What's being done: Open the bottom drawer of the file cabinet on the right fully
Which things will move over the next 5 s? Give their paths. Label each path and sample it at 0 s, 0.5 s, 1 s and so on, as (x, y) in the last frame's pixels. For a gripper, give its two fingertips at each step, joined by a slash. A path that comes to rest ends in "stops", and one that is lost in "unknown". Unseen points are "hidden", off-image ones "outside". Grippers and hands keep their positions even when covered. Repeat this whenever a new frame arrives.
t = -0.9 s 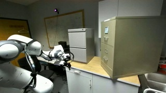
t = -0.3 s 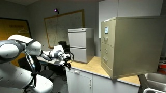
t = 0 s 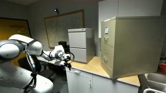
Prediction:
gripper: (70, 70)/(65, 70) (80, 70)/(75, 69) (91, 68)/(87, 65) (94, 61)/(91, 57) (101, 59)/(98, 55) (106, 67)/(104, 61) (108, 67)/(106, 61) (108, 67)/(106, 61) (103, 67)/(100, 62) (103, 62)/(100, 58) (106, 62)/(103, 57)

